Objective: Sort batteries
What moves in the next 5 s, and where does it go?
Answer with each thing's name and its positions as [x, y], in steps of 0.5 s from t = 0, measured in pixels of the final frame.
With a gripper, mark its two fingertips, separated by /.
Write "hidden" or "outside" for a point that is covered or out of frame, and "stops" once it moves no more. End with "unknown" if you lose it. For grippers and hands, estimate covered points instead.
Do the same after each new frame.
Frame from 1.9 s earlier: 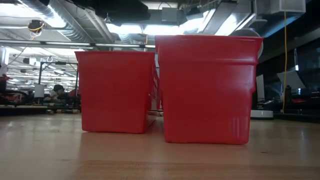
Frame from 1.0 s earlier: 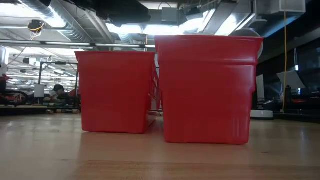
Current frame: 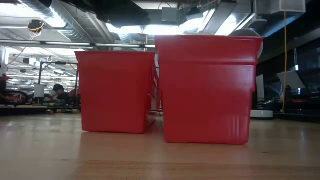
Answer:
robot's left gripper: [149, 21]/[147, 16] [149, 21]/[147, 15] [147, 26]/[144, 22] [143, 44]/[141, 42] [143, 46]/[141, 44] [144, 44]/[142, 42] [146, 39]/[145, 36] [148, 35]/[147, 31] [149, 34]/[148, 30] [146, 39]/[146, 36] [99, 69]/[100, 69]
robot's right gripper: outside [243, 15]/[241, 19] [150, 31]/[151, 32] [130, 62]/[134, 65] [151, 27]/[154, 36] outside outside outside outside [181, 31]/[181, 32] [181, 66]/[181, 66]

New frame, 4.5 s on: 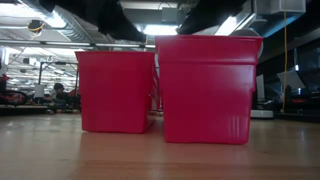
robot's left gripper: [146, 39]/[146, 36] [99, 69]/[100, 69] [88, 80]/[90, 82] [93, 83]/[95, 84] [98, 82]/[99, 82] stops
robot's right gripper: [181, 31]/[181, 32] [181, 66]/[181, 66] [195, 54]/[195, 54] outside outside outside outside outside outside outside outside

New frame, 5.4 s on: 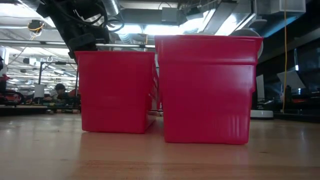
robot's right gripper: outside [204, 41]/[204, 41] [181, 55]/[182, 56] [255, 71]/[252, 71] outside outside outside outside [291, 16]/[291, 16] outside outside

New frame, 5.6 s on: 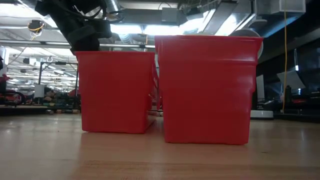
robot's left gripper: [105, 76]/[105, 74] [104, 78]/[104, 77] [108, 76]/[108, 75] [104, 79]/[104, 77] [111, 75]/[111, 73] [111, 74]/[111, 73] [111, 74]/[111, 73] [111, 74]/[111, 73] [111, 74]/[111, 73] [111, 74]/[110, 73] [108, 75]/[107, 74]
robot's right gripper: outside outside [289, 23]/[287, 24] [253, 66]/[252, 66] outside outside outside outside outside outside outside

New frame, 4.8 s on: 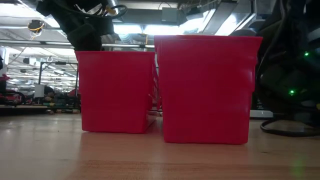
robot's left gripper: [110, 74]/[110, 73] [108, 75]/[107, 74] [108, 75]/[107, 74] [107, 76]/[105, 76] [107, 76]/[106, 75] [107, 76]/[106, 75] [107, 76]/[106, 75] [116, 73]/[118, 72] [120, 78]/[123, 76] [106, 89]/[110, 88] [115, 85]/[120, 83]
robot's right gripper: outside outside outside outside [306, 66]/[305, 68] [194, 7]/[194, 10] [181, 51]/[181, 54] [182, 59]/[180, 59] [163, 54]/[163, 54] [152, 28]/[155, 30] [154, 29]/[158, 32]

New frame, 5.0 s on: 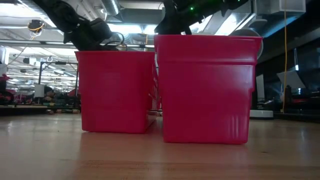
robot's left gripper: [115, 85]/[120, 83] [117, 93]/[121, 91] [128, 105]/[131, 104] [134, 114]/[138, 114] [134, 118]/[134, 118] [138, 85]/[139, 84] [157, 67]/[157, 67] [170, 64]/[170, 63] [176, 68]/[178, 65] [171, 70]/[174, 60] [94, 69]/[96, 68]
robot's right gripper: [154, 29]/[158, 32] [157, 38]/[160, 41] [160, 41]/[163, 45] [162, 46]/[166, 51] [162, 46]/[165, 51] [163, 47]/[166, 52] [168, 53]/[172, 56] [171, 55]/[175, 58] [170, 56]/[173, 58] [170, 56]/[173, 58] [175, 62]/[178, 64]

